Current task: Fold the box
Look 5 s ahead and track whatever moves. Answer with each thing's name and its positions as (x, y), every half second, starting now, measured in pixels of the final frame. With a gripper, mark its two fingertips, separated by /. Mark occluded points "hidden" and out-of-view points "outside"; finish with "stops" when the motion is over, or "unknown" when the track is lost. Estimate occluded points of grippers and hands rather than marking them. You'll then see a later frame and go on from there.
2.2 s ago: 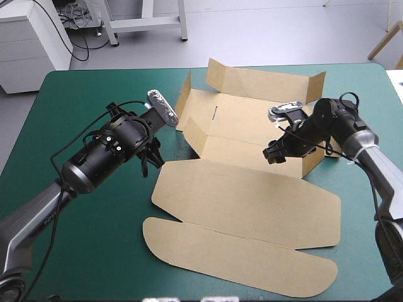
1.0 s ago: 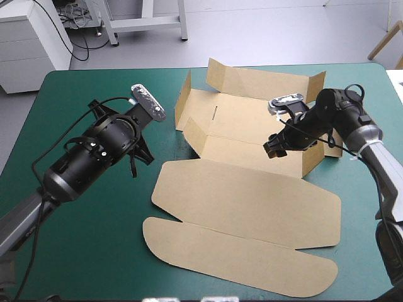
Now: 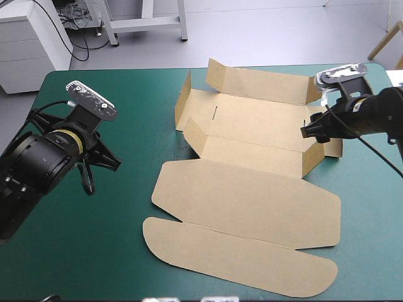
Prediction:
brown cardboard box: (247, 180) (247, 180) (247, 180) (247, 180) (248, 181) (253, 182) (259, 179) (249, 175) (223, 179) (204, 187) (206, 195)
right gripper: (309, 133)/(315, 125) (322, 138)/(330, 130) (319, 153)/(328, 146) (307, 156)/(327, 156) (308, 156)/(320, 156) (312, 152)/(316, 152) (309, 136)/(312, 135) (285, 119)/(288, 116) (248, 120)/(250, 118) (220, 129)/(221, 126) (211, 134)/(211, 131)

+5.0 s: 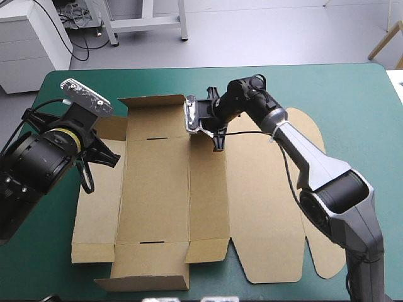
left gripper: (113, 159)/(88, 138) (112, 158)/(88, 137) (112, 158)/(88, 137) (117, 160)/(93, 139) (114, 154)/(96, 137) (54, 133)/(39, 134) (19, 125)/(8, 134) (24, 131)/(5, 142) (43, 154)/(19, 176) (82, 190)/(55, 209) (100, 201)/(78, 217)
right gripper: (210, 134)/(210, 131) (209, 138)/(209, 123) (226, 110)/(230, 90) (276, 92)/(287, 82) (295, 114)/(308, 103) (307, 152)/(319, 138) (310, 164)/(321, 148) (308, 164)/(319, 148) (306, 164)/(314, 147) (303, 165)/(309, 147) (302, 165)/(308, 147)

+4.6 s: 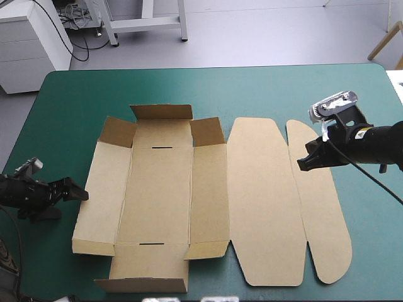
brown cardboard box: (208, 199) (208, 199) (208, 199) (209, 199) (214, 197) (224, 186) (215, 194) (212, 209) (212, 212) stops
left gripper: (88, 196)/(61, 215) (102, 201)/(81, 218) (115, 203)/(99, 215) (116, 208)/(108, 215) (115, 204)/(112, 207) (122, 171)/(119, 170) (137, 153)/(135, 150) (163, 143)/(162, 140) (171, 140)/(171, 137) (175, 140)/(175, 136) (178, 141)/(178, 137)
right gripper: (302, 165)/(309, 147) (302, 165)/(308, 147) (302, 165)/(307, 147) (302, 165)/(307, 147) (305, 164)/(310, 141) (315, 166)/(323, 134) (320, 164)/(332, 133) (321, 164)/(333, 133) (322, 147)/(330, 120) (323, 127)/(326, 105) (312, 100)/(317, 87)

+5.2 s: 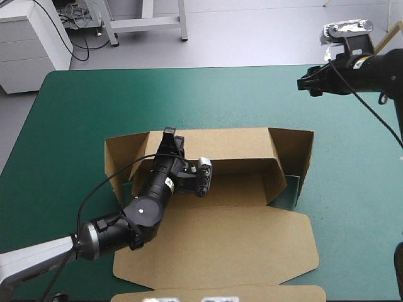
left gripper: (178, 143)/(178, 139) (179, 145)/(179, 141) (179, 144)/(179, 141) (179, 144)/(179, 140) (179, 144)/(179, 140) (179, 144)/(179, 140) (179, 144)/(179, 140) (179, 144)/(179, 140) (178, 149)/(179, 140) (187, 162)/(191, 139) (205, 177)/(212, 137)
right gripper: (303, 86)/(311, 79) (291, 100)/(298, 94) (291, 116)/(298, 112) (290, 135)/(297, 132) (283, 168)/(289, 163) (275, 179)/(287, 174) (266, 185)/(286, 175) (258, 179)/(280, 167) (262, 172)/(275, 167) (266, 168)/(273, 165) (272, 163)/(277, 161)

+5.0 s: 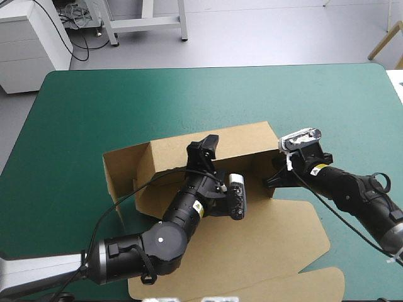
brown cardboard box: (219, 217) (225, 216) (227, 216) (227, 216) (230, 213) (239, 208) (238, 202) (227, 198) stops
left gripper: (205, 178)/(213, 137) (207, 193)/(211, 149) (178, 169)/(171, 134) (119, 139)/(104, 112) (89, 144)/(71, 120) (89, 148)/(69, 125) (92, 147)/(73, 124) stops
right gripper: (273, 162)/(277, 160) (276, 159)/(280, 158) (277, 159)/(281, 157) (277, 159)/(281, 157) (281, 154)/(284, 152) (284, 141)/(288, 140) (270, 117)/(274, 116) (260, 128)/(269, 125) (270, 112)/(279, 111) (281, 96)/(290, 95) (270, 119)/(280, 117)

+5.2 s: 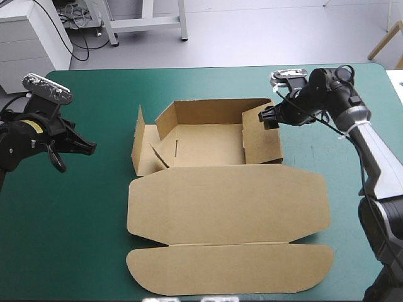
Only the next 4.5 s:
brown cardboard box: (225, 198) (225, 198) (237, 204) (247, 206) (267, 193) (279, 174) (276, 167) (269, 166) (263, 164) (260, 162)
left gripper: (92, 147)/(73, 125) (92, 148)/(73, 125) (92, 149)/(73, 127) (91, 153)/(71, 131) (72, 151)/(55, 138) (68, 151)/(60, 150) (106, 150)/(103, 153) (150, 143)/(149, 146) (159, 130)/(158, 134) (167, 116)/(167, 120)
right gripper: (266, 126)/(277, 125) (261, 135)/(277, 132) (267, 137)/(274, 135) (272, 134)/(276, 132) (299, 120)/(303, 118) (323, 103)/(328, 102) (324, 95)/(329, 95) (319, 93)/(324, 93) (310, 92)/(315, 92) (297, 91)/(302, 90)

